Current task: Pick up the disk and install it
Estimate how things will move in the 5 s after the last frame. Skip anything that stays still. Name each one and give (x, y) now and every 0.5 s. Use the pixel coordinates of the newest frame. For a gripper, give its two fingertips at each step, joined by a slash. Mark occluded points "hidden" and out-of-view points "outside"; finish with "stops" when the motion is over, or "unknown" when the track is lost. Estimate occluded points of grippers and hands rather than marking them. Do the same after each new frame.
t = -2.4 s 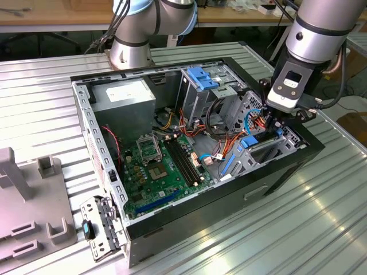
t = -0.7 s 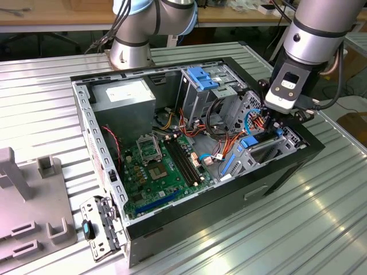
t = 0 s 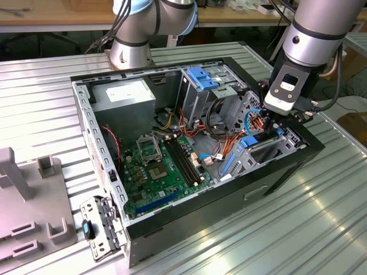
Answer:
gripper: (270, 129)/(268, 127) (269, 130)/(267, 128) (268, 130)/(266, 128) (273, 127)/(269, 123) (271, 125)/(271, 125) (271, 125)/(271, 125) (271, 125)/(271, 125) (271, 124)/(271, 124) (273, 122)/(273, 122) (276, 117)/(276, 117) (273, 116)/(273, 116)

